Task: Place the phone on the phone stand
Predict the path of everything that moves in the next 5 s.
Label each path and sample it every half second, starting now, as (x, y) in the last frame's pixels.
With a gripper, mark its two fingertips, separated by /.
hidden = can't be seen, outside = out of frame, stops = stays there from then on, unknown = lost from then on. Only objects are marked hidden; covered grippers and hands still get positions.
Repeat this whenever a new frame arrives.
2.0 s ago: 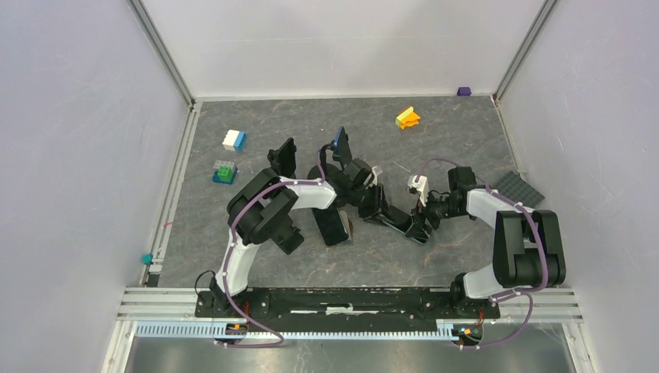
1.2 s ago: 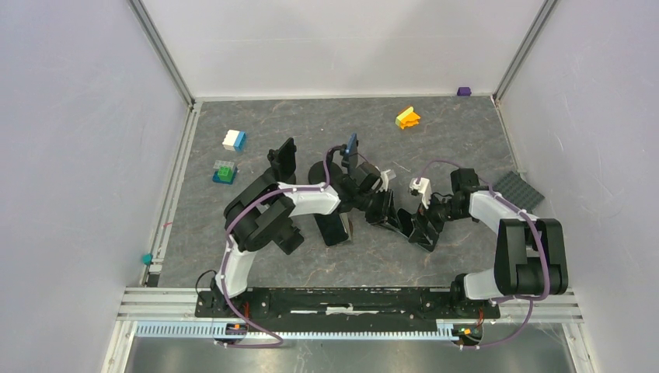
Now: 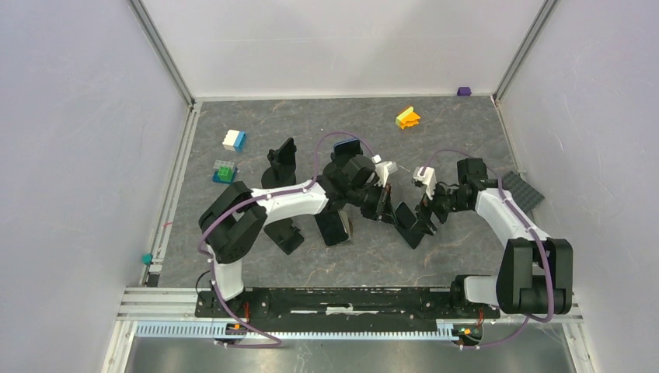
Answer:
black phone: (409, 225) (408, 215) (375, 219) (311, 204) (287, 207) (284, 209) (280, 216) stops
left gripper: (391, 222)/(395, 215) (391, 214)/(395, 209) (367, 212)/(372, 207) (305, 197)/(310, 191) (278, 203)/(282, 197) (275, 204)/(278, 199) (271, 212)/(275, 207) (267, 212)/(271, 207) stops
right gripper: (415, 224)/(435, 232) (417, 214)/(437, 222) (408, 207)/(433, 215) (397, 222)/(424, 228) (394, 229)/(420, 234) (384, 215)/(409, 222) (382, 214)/(406, 222) (382, 216)/(406, 223) (381, 217)/(406, 225) (379, 220)/(403, 226) (377, 223)/(400, 228)

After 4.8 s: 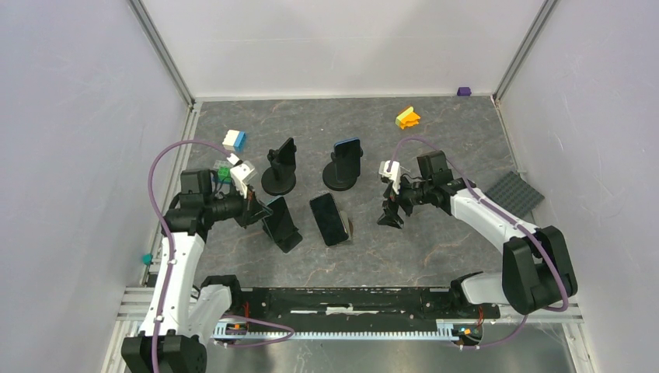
left gripper: (268, 216)/(272, 211) (266, 216)/(270, 210) (263, 217)/(268, 209) (259, 219)/(266, 209) (257, 221)/(266, 209) (254, 223)/(265, 209) (253, 224)/(264, 208) (252, 226)/(264, 208) (251, 228)/(263, 207) (268, 224)/(280, 206) (293, 218)/(306, 205)
right gripper: (377, 223)/(401, 228) (377, 224)/(400, 228) (376, 225)/(399, 229) (375, 226)/(398, 230) (373, 227)/(396, 231) (371, 229)/(394, 232) (369, 229)/(392, 233) (366, 230)/(390, 233) (362, 231)/(386, 234) (361, 230)/(385, 236) (366, 229)/(390, 237)

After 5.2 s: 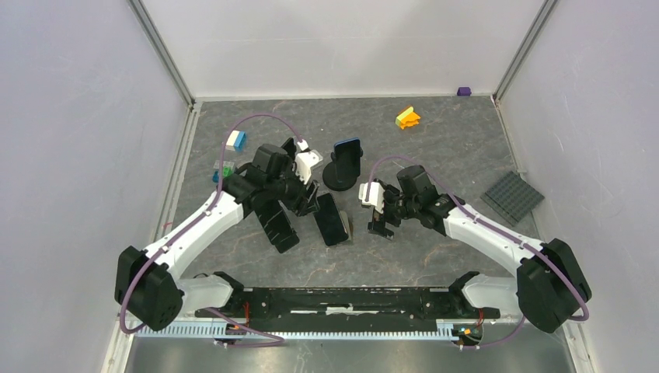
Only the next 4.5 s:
left gripper: (305, 215)/(318, 205) (306, 223)/(320, 209) (313, 226)/(327, 210) (318, 226)/(334, 211) (319, 227)/(335, 211) (314, 225)/(331, 208) (291, 218)/(310, 199) (246, 200)/(254, 179) (236, 206)/(235, 185) (238, 215)/(240, 195)
right gripper: (369, 229)/(392, 237) (369, 230)/(394, 238) (370, 230)/(394, 238) (370, 230)/(394, 238) (370, 230)/(394, 238) (372, 226)/(396, 235) (388, 205)/(405, 217) (407, 184)/(420, 202) (420, 173)/(430, 194) (427, 176)/(436, 197)

